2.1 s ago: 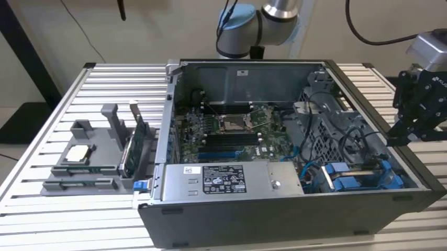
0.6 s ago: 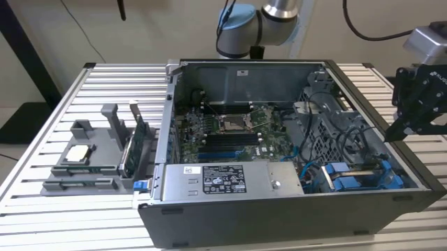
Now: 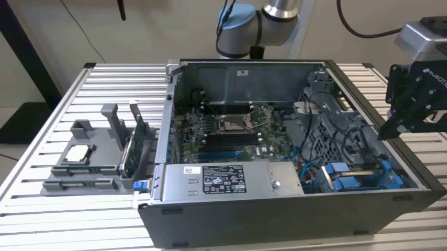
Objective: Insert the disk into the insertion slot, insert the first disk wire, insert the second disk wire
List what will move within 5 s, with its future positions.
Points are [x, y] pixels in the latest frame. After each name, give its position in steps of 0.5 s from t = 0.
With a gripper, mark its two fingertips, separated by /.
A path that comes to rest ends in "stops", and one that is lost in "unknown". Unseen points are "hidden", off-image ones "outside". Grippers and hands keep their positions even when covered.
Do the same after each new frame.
black disk cable: [340, 130] [335, 126] [332, 124] [332, 125] [332, 125] [332, 126] [331, 129] [331, 131] [330, 133] stops
gripper: [386, 133]/[388, 136] [373, 133]/[375, 136] [363, 134]/[365, 137] [364, 141]/[367, 145] [365, 143]/[367, 146] [364, 145]/[366, 148] [363, 147]/[365, 150] [363, 151]/[365, 154] [366, 155]/[368, 158] stops

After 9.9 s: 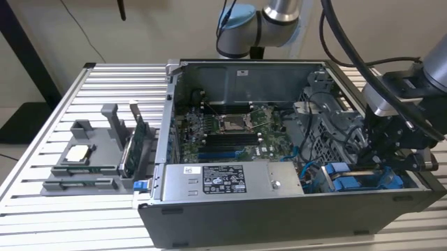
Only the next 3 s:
gripper: [366, 159]/[368, 162] [364, 161]/[366, 164] [363, 160]/[365, 164] [365, 155]/[369, 162] [367, 152]/[371, 160] [369, 150]/[373, 157] [370, 148]/[374, 156]

